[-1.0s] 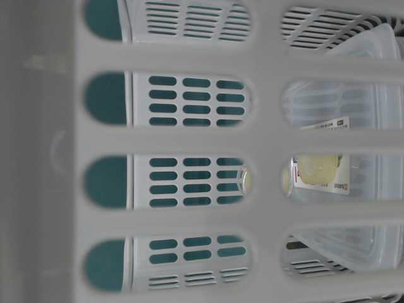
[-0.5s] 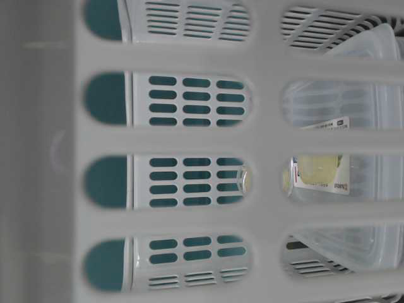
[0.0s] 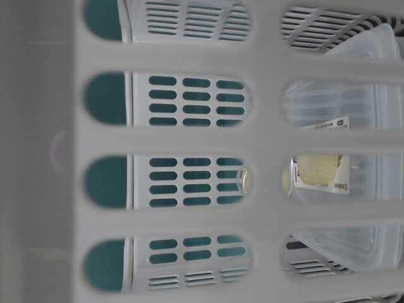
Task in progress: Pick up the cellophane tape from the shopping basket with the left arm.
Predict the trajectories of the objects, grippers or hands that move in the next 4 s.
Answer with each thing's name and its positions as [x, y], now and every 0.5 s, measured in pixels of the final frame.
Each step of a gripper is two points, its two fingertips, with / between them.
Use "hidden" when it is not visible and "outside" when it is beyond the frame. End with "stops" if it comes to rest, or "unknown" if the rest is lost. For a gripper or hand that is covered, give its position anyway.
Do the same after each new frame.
yellowish cellophane tape roll: [318, 165] [318, 165] [318, 165] [318, 165] [318, 165] hidden hidden hidden [81, 177]
black and white robot gripper: outside outside outside outside [312, 156]/[306, 138] [295, 157]/[291, 142] [278, 158]/[276, 145] [154, 166]/[152, 154] [74, 172]/[72, 159]

